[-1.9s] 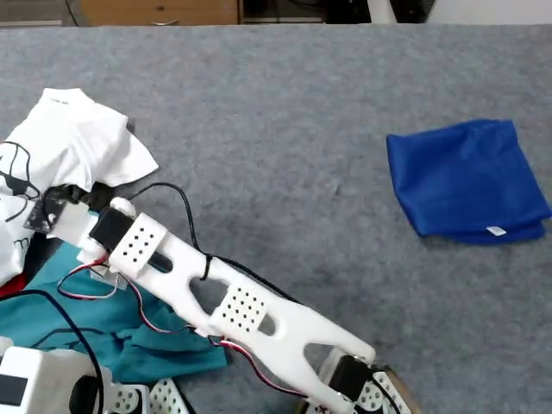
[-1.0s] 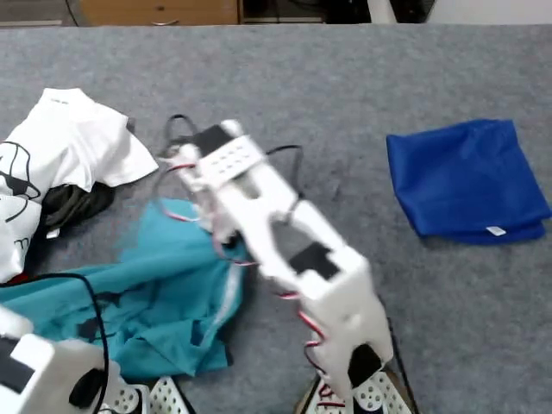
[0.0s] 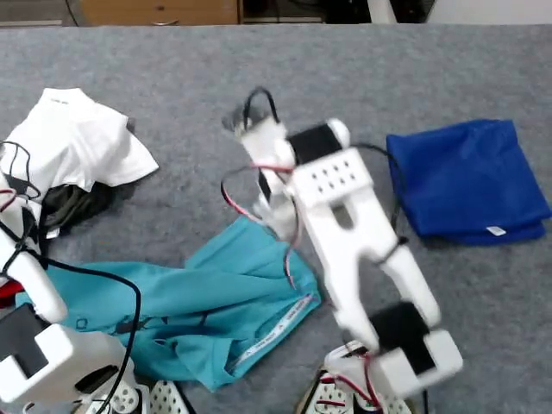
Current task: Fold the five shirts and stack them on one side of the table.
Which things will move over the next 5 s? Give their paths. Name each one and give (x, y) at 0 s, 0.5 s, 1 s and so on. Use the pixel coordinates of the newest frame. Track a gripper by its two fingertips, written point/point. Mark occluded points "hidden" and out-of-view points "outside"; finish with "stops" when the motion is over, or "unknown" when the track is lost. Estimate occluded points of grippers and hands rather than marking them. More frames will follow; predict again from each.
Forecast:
teal T-shirt: (164, 309) (164, 309) (164, 309) (164, 309) (164, 309) (164, 309) (164, 309) (164, 309) (177, 290) (191, 192) (232, 130)
left gripper: (41, 286)/(21, 292) (44, 286)/(23, 293) (45, 286)/(24, 293) (46, 286)/(24, 293) (47, 286)/(24, 293) (44, 287)/(27, 293) (41, 288)/(33, 291) (41, 288)/(35, 291) (33, 272)/(27, 274) (19, 143)/(12, 147) outside
right gripper: (283, 241)/(304, 233) (246, 230)/(265, 221) (233, 227)/(251, 219) (235, 230)/(250, 222) (235, 226)/(246, 220) (237, 221)/(245, 217) (239, 225)/(247, 221) (242, 229)/(248, 225) (255, 189)/(261, 186) (327, 65)/(333, 61) (498, 50)/(506, 48)

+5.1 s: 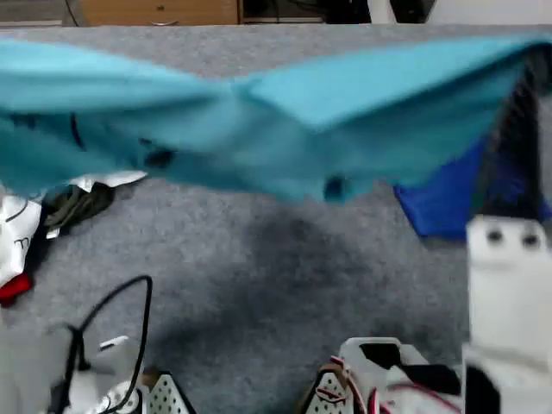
teal T-shirt: (241, 121) (261, 171) (267, 202) (232, 165) (234, 174) (237, 197) (240, 213) (240, 217) (240, 221) stops
left gripper: outside outside (76, 159)/(69, 162) (86, 88)/(79, 90) (108, 108)/(102, 111) (123, 145)/(117, 147) (130, 180)/(124, 182) (124, 211)/(118, 213) (123, 233)/(117, 234) (130, 239)/(124, 240) (136, 244)/(129, 246)
right gripper: (536, 53)/(545, 52) (500, 26)/(511, 23) (443, 3)/(455, 0) (331, 4)/(338, 2) (318, 29)/(325, 26) (327, 105)/(333, 102) (335, 177)/(341, 174) (343, 245)/(349, 241) (348, 289)/(354, 285) (350, 297)/(356, 293) (352, 304)/(358, 299)

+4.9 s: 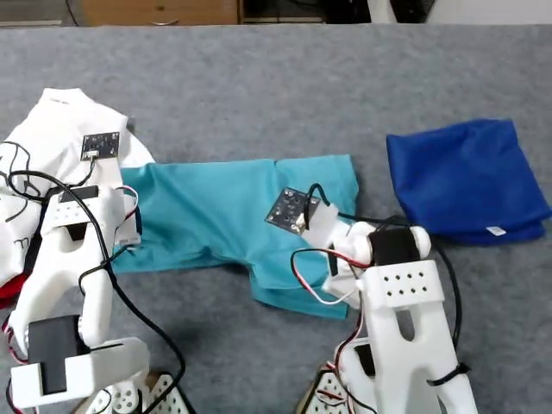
teal T-shirt: (240, 224) (240, 226) (238, 227) (234, 224) (231, 222) (228, 220) stops
left gripper: (135, 243)/(129, 245) (140, 249)/(121, 254) (107, 226)/(88, 229) (113, 203)/(93, 205) (118, 184)/(96, 185) (102, 173)/(81, 176) (92, 164)/(73, 170) (86, 164)/(68, 171) (83, 164)/(64, 171) (107, 217)/(86, 223) (97, 241)/(81, 249)
right gripper: (352, 304)/(358, 299) (350, 307)/(367, 296) (357, 306)/(376, 292) (345, 233)/(364, 223) (339, 173)/(358, 166) (348, 163)/(367, 156) (348, 168)/(367, 161) (351, 167)/(370, 160) (340, 219)/(354, 205) (300, 311)/(309, 293) (274, 316)/(281, 295)

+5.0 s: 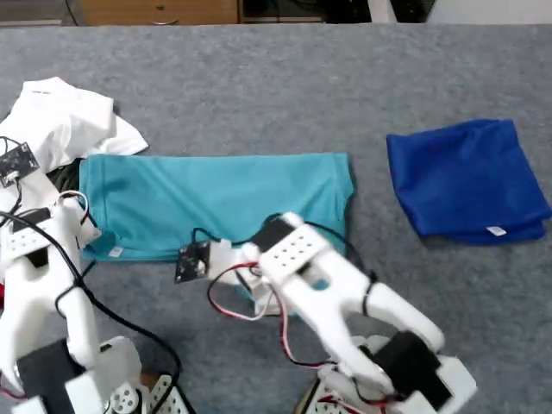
teal T-shirt: (226, 219) (226, 219) (226, 219) (226, 218) (218, 210) (212, 204) stops
right gripper: (274, 316)/(281, 295) (272, 316)/(277, 296) (272, 301)/(277, 286) (274, 276)/(278, 268) (265, 239)/(269, 231) (258, 208)/(262, 196) (264, 197)/(271, 179) (276, 197)/(286, 179) (279, 196)/(290, 179) (283, 196)/(295, 180) (274, 195)/(288, 181)

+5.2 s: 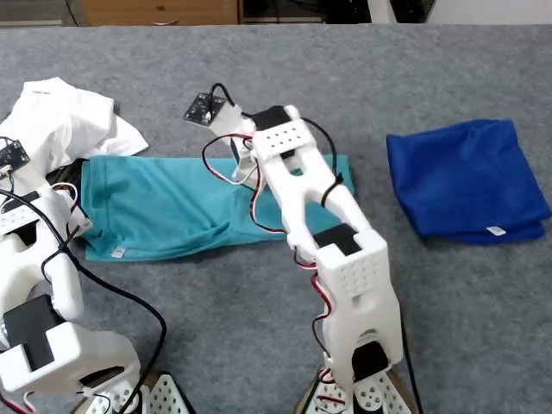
teal T-shirt: (212, 204) (212, 204) (212, 204) (212, 204) (212, 204) (214, 205) (222, 205) (251, 202) (273, 196) (281, 196) (284, 194)
left gripper: (91, 233)/(75, 244) (94, 229)/(78, 241) (103, 202)/(73, 217) (110, 198)/(73, 214) (109, 216)/(81, 225) (114, 219)/(103, 223) (125, 216)/(119, 218) (204, 187)/(198, 189) (288, 186)/(282, 185) (321, 202)/(315, 200) (339, 197)/(322, 192)
right gripper: (267, 194)/(282, 182) (273, 170)/(289, 158) (303, 166)/(320, 154) (315, 165)/(332, 152) (315, 165)/(332, 152) (317, 164)/(334, 152) (327, 162)/(344, 150) (422, 179)/(442, 167) (439, 212)/(461, 201) (433, 216)/(456, 205) (432, 217)/(455, 206)

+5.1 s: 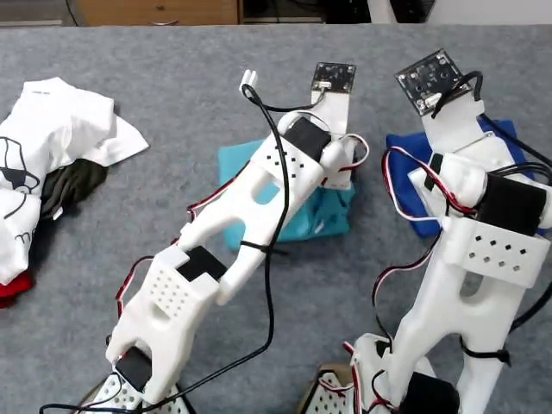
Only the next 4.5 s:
left gripper: (342, 195)/(322, 190) (309, 185)/(289, 181) (275, 174)/(257, 171) (242, 164)/(224, 162) (215, 196)/(195, 195) (188, 229)/(167, 228) (159, 240)/(137, 241) (140, 239)/(119, 242) (140, 241)/(119, 244) (141, 244)/(120, 247)
right gripper: (432, 217)/(455, 206) (400, 216)/(424, 206) (369, 215)/(393, 206) (337, 214)/(362, 205) (333, 218)/(362, 212) (329, 221)/(361, 218) (315, 215)/(357, 214) (306, 208)/(356, 207) (312, 209)/(360, 208) (308, 214)/(346, 211)

